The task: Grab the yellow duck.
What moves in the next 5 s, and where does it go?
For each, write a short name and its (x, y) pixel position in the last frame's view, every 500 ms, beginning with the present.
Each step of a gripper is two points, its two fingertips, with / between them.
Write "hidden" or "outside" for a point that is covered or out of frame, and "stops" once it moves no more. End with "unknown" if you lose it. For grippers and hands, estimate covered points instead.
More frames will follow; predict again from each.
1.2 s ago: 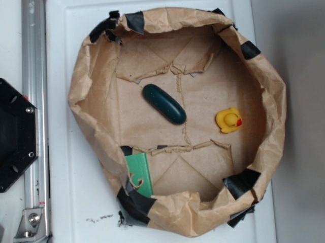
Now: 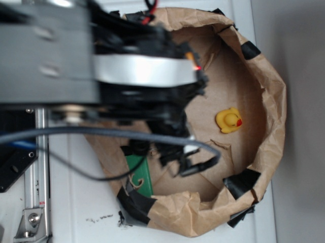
yellow rubber duck: (229, 120) (229, 120) (229, 120) (229, 120) (229, 120) (229, 120) (228, 118) (227, 114) (227, 112) (220, 98) (213, 84)
black robot gripper: (165, 68)/(175, 139) (176, 70)/(185, 135) (177, 70)/(187, 133) (189, 71)/(200, 127) (209, 74)/(219, 123) (225, 77)/(235, 120) (225, 80)/(235, 121) (226, 88)/(235, 124) (229, 97)/(234, 119) (219, 100)/(226, 133) (209, 103)/(218, 146)

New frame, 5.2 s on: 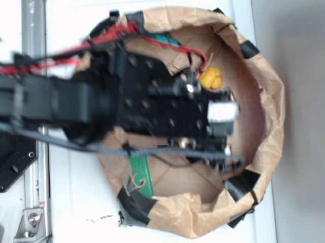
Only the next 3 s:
black robot gripper: (206, 104)/(214, 151) (204, 87)/(213, 132) (202, 70)/(212, 113) (202, 58)/(212, 98) (206, 62)/(216, 97) (209, 69)/(216, 92) (211, 106)/(217, 127)

